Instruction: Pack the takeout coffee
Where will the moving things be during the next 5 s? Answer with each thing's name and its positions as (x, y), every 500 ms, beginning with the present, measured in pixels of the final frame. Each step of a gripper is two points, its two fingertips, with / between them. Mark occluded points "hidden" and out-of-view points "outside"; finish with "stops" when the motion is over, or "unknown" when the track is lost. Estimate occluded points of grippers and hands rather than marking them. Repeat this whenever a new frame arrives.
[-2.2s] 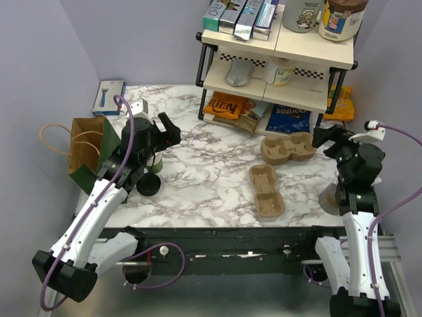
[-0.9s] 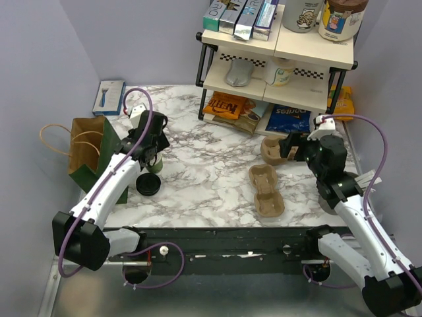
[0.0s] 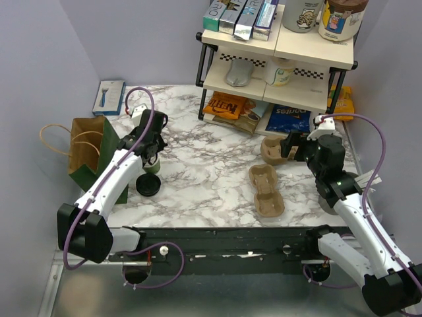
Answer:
stack of green paper cups: (149, 158) (157, 156) (169, 153) (179, 152) (179, 152) (178, 153) (169, 154) (160, 153) stops
single green paper cup: (148, 154) (155, 152) (166, 150) (176, 150) (177, 149) (175, 149) hidden hidden (160, 149) stops
robot's left gripper: (156, 145)/(156, 145) (159, 141)/(159, 141) (170, 140)/(170, 140) (177, 137)/(177, 137) (180, 139)/(180, 139) (180, 140)/(180, 140) (179, 145)/(179, 145) (180, 139)/(180, 139) (157, 135)/(179, 128) (130, 148)/(149, 134) (131, 152)/(149, 138)
robot's right gripper: (283, 140)/(305, 141) (278, 142)/(299, 141) (220, 138)/(235, 136) (184, 136)/(194, 137) (180, 132)/(189, 134) (181, 143)/(187, 142) (179, 147)/(185, 146) (184, 155)/(191, 155) (180, 148)/(190, 146) (162, 128)/(172, 124) (163, 139)/(171, 137)

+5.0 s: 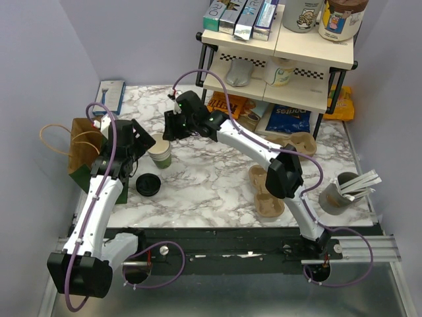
stack of green paper cups: (160, 153) (160, 153) (166, 153) (176, 153) (180, 152) (181, 151) (184, 151) (187, 150) stops
single green paper cup: (160, 149) (160, 149) (165, 149) (174, 149) (178, 148) (181, 147) (184, 146) (186, 146) (186, 144) (186, 142) (192, 136)
robot's left gripper: (131, 152)/(149, 138) (133, 153)/(150, 138) (132, 157)/(148, 142) (138, 161)/(152, 145) (154, 164)/(162, 149) (154, 161)/(162, 147) (163, 160)/(172, 148) (166, 160)/(175, 149) (164, 162)/(175, 151) (166, 163)/(178, 152) (161, 152)/(176, 140)
robot's right gripper: (163, 139)/(171, 137) (164, 140)/(167, 139) (170, 139)/(170, 139) (184, 139)/(184, 139) (187, 138)/(187, 138) (190, 138)/(190, 138) (194, 136)/(194, 136) (195, 137)/(195, 137) (194, 138)/(194, 138) (196, 134)/(196, 134) (199, 129)/(199, 129)

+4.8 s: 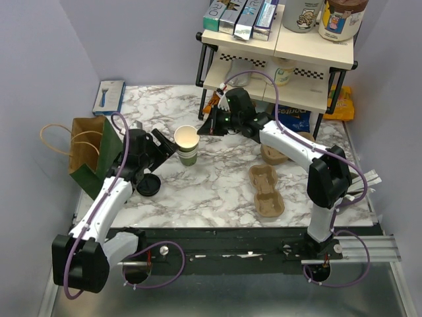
stack of green paper cups: (187, 149) (187, 148) (187, 147) (185, 146) (183, 144) (167, 142) (155, 143) (151, 143) stops
single green paper cup: (187, 141) (201, 128) (217, 153) (221, 167) (223, 174) stops
robot's left gripper: (165, 158)/(178, 146) (159, 149)/(175, 137) (166, 145)/(184, 134) (171, 148)/(181, 143) (171, 144)/(172, 143) (155, 144)/(156, 143) (138, 145)/(145, 141) (134, 145)/(154, 133) (134, 189)/(152, 175) (134, 203)/(148, 187) (142, 193)/(152, 182)
robot's right gripper: (198, 133)/(198, 133) (206, 114)/(206, 114) (229, 147)/(229, 147) (234, 164)/(234, 164) (234, 167)/(234, 167) (232, 164)/(247, 163) (248, 147)/(269, 148) (252, 151)/(273, 149) stops

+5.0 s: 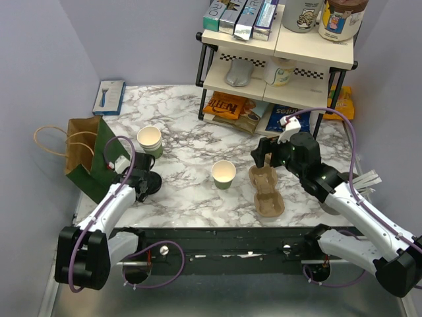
black cup lids: (150, 183) (166, 178) (177, 176) stops
robot's left gripper: (143, 193)/(152, 182) (163, 187)/(172, 180) (164, 176)/(179, 166) (163, 177)/(170, 173) (164, 175)/(168, 173) (164, 176)/(166, 176) (165, 175)/(165, 175) (165, 176)/(165, 176) (168, 172)/(168, 172) (166, 173)/(168, 172) (167, 177)/(168, 176)
robot's right gripper: (252, 151)/(273, 146) (245, 158)/(263, 151) (236, 160)/(253, 151) (238, 159)/(255, 151) (241, 158)/(258, 150) (241, 158)/(259, 150) (241, 159)/(259, 151) (242, 160)/(260, 152) (241, 161)/(259, 153) (238, 165)/(254, 155) (238, 164)/(254, 155)

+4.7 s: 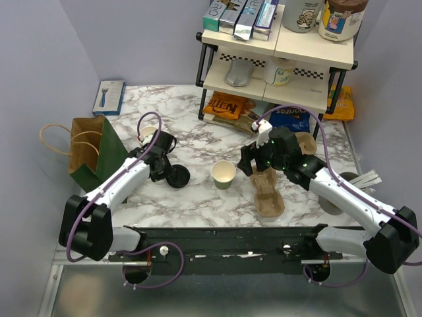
robot's right gripper: (238, 165)/(254, 155) (238, 164)/(254, 155) (238, 165)/(253, 155) (211, 164)/(222, 151) (189, 161)/(198, 153) (182, 169)/(188, 163) (184, 168)/(187, 166) (185, 167)/(185, 167) (188, 171)/(188, 171) stops

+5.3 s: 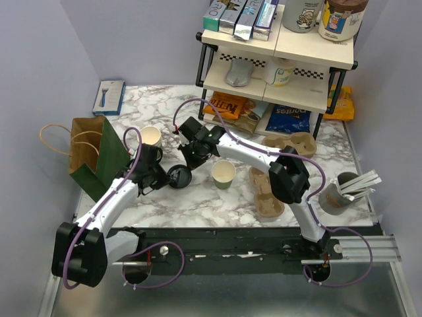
robot's left gripper: (170, 181)/(171, 180) (170, 179)/(170, 179) (169, 175)/(169, 175) (168, 175)/(168, 175) (168, 176)/(168, 176) (169, 176)/(169, 176) (169, 176)/(169, 176) (160, 182)/(171, 172) (147, 189)/(164, 173) (144, 195)/(160, 179) (143, 196)/(159, 180)
robot's right gripper: (188, 171)/(188, 171) (184, 173)/(192, 168) (189, 175)/(195, 164) (176, 189)/(176, 181) (174, 186)/(174, 182) (172, 180)/(172, 176) (178, 182)/(179, 177) (174, 179)/(176, 168) (173, 184)/(175, 173) (173, 181)/(174, 172) (173, 180)/(174, 172)

